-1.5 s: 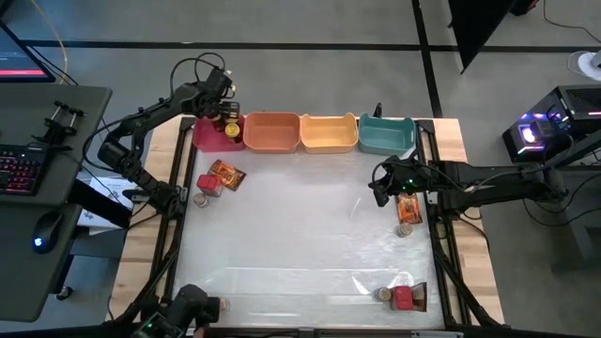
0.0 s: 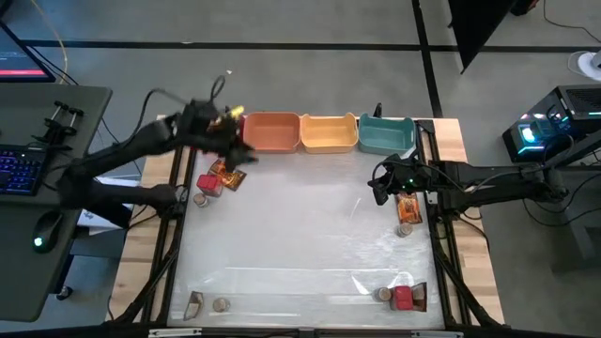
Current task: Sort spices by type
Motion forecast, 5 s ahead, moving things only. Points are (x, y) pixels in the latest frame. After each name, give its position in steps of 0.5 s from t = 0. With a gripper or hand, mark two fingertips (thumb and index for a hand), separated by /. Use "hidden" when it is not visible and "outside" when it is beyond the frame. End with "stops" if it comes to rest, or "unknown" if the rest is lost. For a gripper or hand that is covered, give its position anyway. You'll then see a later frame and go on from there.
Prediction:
robot's left gripper: (255, 153)/(258, 162) (224, 205)/(227, 217) (214, 179)/(214, 194) (213, 172)/(209, 186) (213, 172)/(209, 186) (212, 168)/(208, 182) (209, 170)/(207, 184) (212, 165)/(210, 181) (209, 178)/(203, 193) stops
robot's right gripper: (368, 183)/(368, 183) (362, 182)/(362, 182) (363, 171)/(363, 171) (364, 174)/(364, 174) stops

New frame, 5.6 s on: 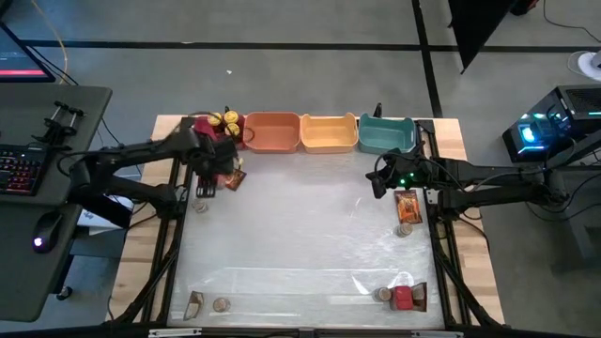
red-lidded spice tin: (213, 179) (260, 123) (255, 127) stops
red-lidded spice tin: (401, 298) (401, 298) (401, 298) (401, 298) (401, 298) (401, 298) (401, 298) (401, 298) (400, 282) (352, 233) (306, 198)
robot's left gripper: (212, 172)/(212, 182) (254, 120)/(262, 128) (250, 126)/(260, 128) (249, 120)/(259, 121) (248, 117)/(262, 117) (261, 92)/(274, 97) (280, 152)/(283, 165) (274, 142)/(279, 154) (273, 140)/(277, 153) (273, 142)/(276, 155) (271, 149)/(271, 162)
robot's right gripper: (366, 176)/(366, 176) (366, 174)/(366, 174) (366, 175)/(366, 175) (366, 175)/(366, 175) (366, 175)/(366, 175) (359, 184)/(359, 184) (393, 279)/(393, 279) (404, 301)/(404, 301) (404, 274)/(404, 274) (350, 226)/(350, 226) (298, 190)/(298, 190)

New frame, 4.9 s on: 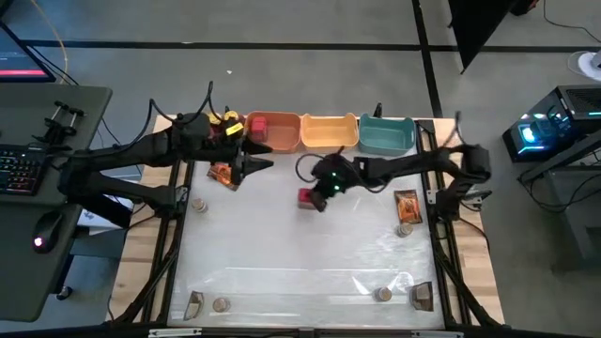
red-lidded spice tin: (307, 198) (300, 196) (300, 196) (300, 196) (300, 196) (300, 195) (296, 185) (263, 104) (266, 120) (268, 123) (275, 134)
robot's left gripper: (272, 150)/(273, 162) (277, 159)/(279, 174) (303, 174)/(301, 191) (306, 178)/(303, 195) (304, 181)/(301, 198) (303, 184)/(300, 201) (295, 174)/(295, 184) (261, 105)/(270, 108) (261, 117)/(270, 119) (258, 117)/(271, 120) (259, 112)/(273, 116)
robot's right gripper: (304, 195)/(304, 195) (313, 171)/(313, 171) (355, 162)/(355, 162) (360, 170)/(360, 170) stops

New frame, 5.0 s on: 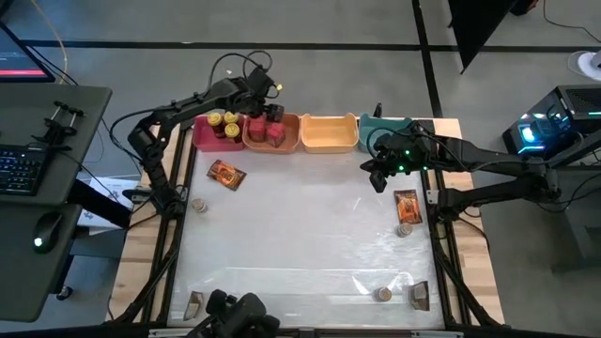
small clear spice jar: (404, 230) (404, 230) (404, 230) (404, 230) (404, 230) (404, 230) (404, 230) (404, 230) (403, 229) (399, 229) (390, 228)
hand on the left: outside outside (258, 335)/(251, 327) (252, 329)/(246, 318) (254, 327)/(249, 315) outside outside outside outside outside outside
robot's left gripper: (259, 112)/(273, 116) (293, 132)/(294, 133) (288, 136)/(288, 136) (280, 125)/(280, 125) (288, 111)/(288, 111) (313, 152)/(313, 152) (288, 184)/(288, 184) (275, 158)/(275, 158) stops
robot's right gripper: (360, 167)/(360, 167) (349, 167)/(349, 167) (342, 172)/(342, 172) (342, 172)/(342, 172) (343, 167)/(343, 167) (363, 188)/(363, 188) (409, 210)/(409, 210) (406, 229)/(415, 219) (399, 228)/(412, 221) (393, 236)/(405, 227) (394, 238)/(404, 230)

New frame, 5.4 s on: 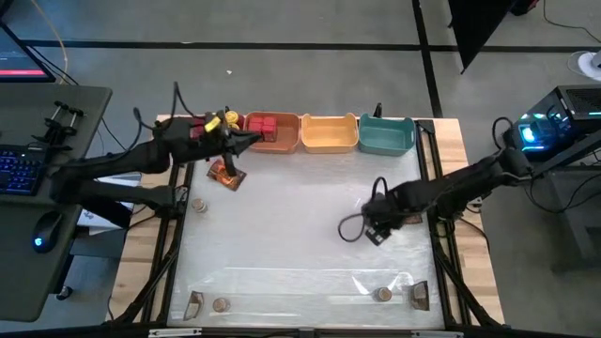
small clear spice jar: (383, 228) (388, 193) (393, 158) (397, 131) (398, 132) (399, 133) (401, 134) (400, 136) (397, 134) (393, 129) (394, 128)
robot's left gripper: (261, 134)/(261, 134) (260, 135)/(260, 135) (259, 132)/(259, 132) (254, 112)/(254, 112) (256, 117)/(256, 117) stops
robot's right gripper: (379, 231)/(386, 224) (369, 148)/(379, 146) (388, 131)/(398, 129) (393, 131)/(403, 131) (393, 131)/(405, 133) (394, 131)/(404, 131) (397, 132)/(407, 132) (393, 135)/(408, 135) (384, 141)/(398, 142) (382, 129)/(396, 132) (389, 127)/(403, 128)

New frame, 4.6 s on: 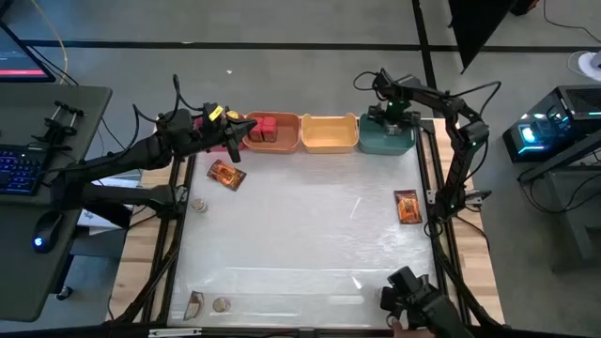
small clear spice jar: (393, 128) (394, 128) (385, 134) (377, 137) (374, 136) (373, 133) (371, 128) (352, 133) (328, 150) (325, 152) (323, 154)
robot's left gripper: (257, 121)/(257, 121) (257, 122)/(257, 122) (257, 121)/(257, 121) (257, 121)/(257, 121) (257, 121)/(257, 121) (257, 121)/(257, 121) (256, 115)/(256, 115) (290, 111)/(292, 126) (303, 120)/(303, 137) (309, 127)/(306, 147) (313, 135)/(307, 157)
robot's right gripper: (384, 126)/(398, 129) (388, 128)/(402, 129) (380, 140)/(394, 136) (372, 135)/(384, 131) (368, 140)/(380, 136) (369, 143)/(378, 140) (379, 133)/(388, 129) (341, 148)/(345, 144) (325, 159)/(327, 154) (324, 162)/(324, 156) (320, 165)/(319, 159)

